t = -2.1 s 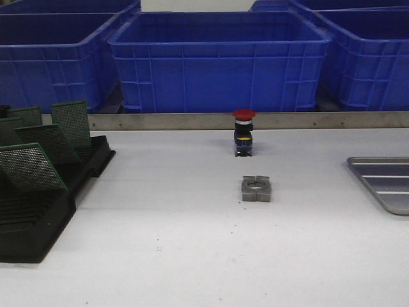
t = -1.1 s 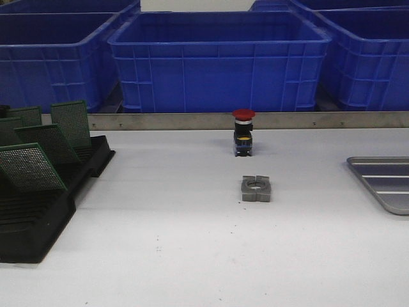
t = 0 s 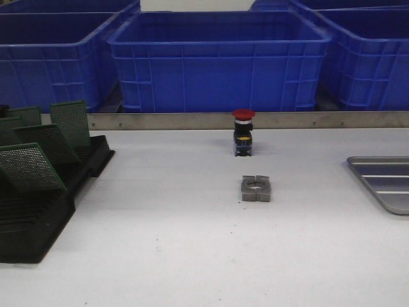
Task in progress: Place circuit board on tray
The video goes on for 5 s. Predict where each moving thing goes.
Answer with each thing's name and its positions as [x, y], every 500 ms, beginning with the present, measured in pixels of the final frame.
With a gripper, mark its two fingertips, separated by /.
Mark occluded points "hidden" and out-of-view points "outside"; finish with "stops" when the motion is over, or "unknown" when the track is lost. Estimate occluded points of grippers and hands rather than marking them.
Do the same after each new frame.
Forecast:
green perforated circuit board: hidden hidden hidden hidden [32, 56] [176, 91] [194, 111] stops
robot's left gripper: outside outside outside outside [17, 11]/[16, 11] [165, 65]/[165, 65] [187, 86]/[187, 86] stops
robot's right gripper: outside outside outside outside outside outside outside outside outside [271, 105]/[286, 93] [210, 121]/[219, 115]

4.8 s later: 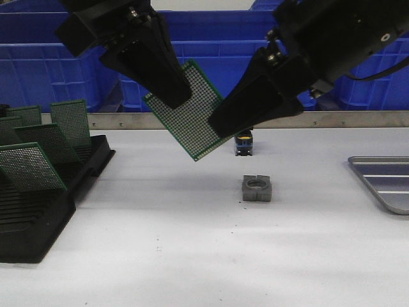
green perforated circuit board: [194, 110] [193, 109] [210, 109] [295, 108] [337, 133] [369, 164] [382, 177] stops
green perforated circuit board: [47, 145] [47, 145] [47, 145] [47, 145] [47, 145] [47, 145] [47, 145] [47, 145] [54, 134] [70, 106] [110, 89]
robot's left gripper: [187, 86]/[187, 86] [188, 85]/[188, 85] [196, 76]/[193, 85] [198, 53]/[195, 65] [198, 50]/[196, 63] [198, 50]/[196, 63] [114, 59]/[109, 75] [57, 93]/[49, 110] [62, 124]/[59, 132] [58, 109]/[58, 109] [163, 51]/[163, 51]
robot's right gripper: [224, 109]/[239, 99] [207, 117]/[209, 117] [206, 117]/[206, 117] [293, 111]/[293, 111] [387, 142]/[387, 142] [391, 147]/outside [400, 150]/outside [401, 149]/outside [401, 149]/outside [395, 133]/outside [346, 81]/[364, 76]

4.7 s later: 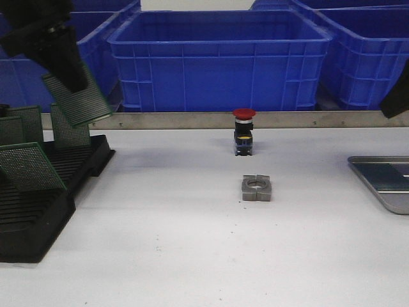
green perforated circuit board: [77, 95] [132, 86] [187, 77] [208, 69] [305, 111] [408, 128] [405, 174] stops
robot's left gripper: [87, 78]/[87, 78] [199, 48]/[199, 48] [219, 50]/[219, 50] [219, 47]/[219, 49] [214, 50]/[211, 58] [213, 50]/[211, 58] [213, 50]/[211, 58] [167, 40]/[169, 40] outside outside outside
robot's right gripper: [393, 103]/outside [294, 91]/[305, 81] [231, 92]/[240, 84] [230, 85]/[230, 85] [318, 127]/[319, 127] outside outside outside [401, 40]/[401, 40] outside outside

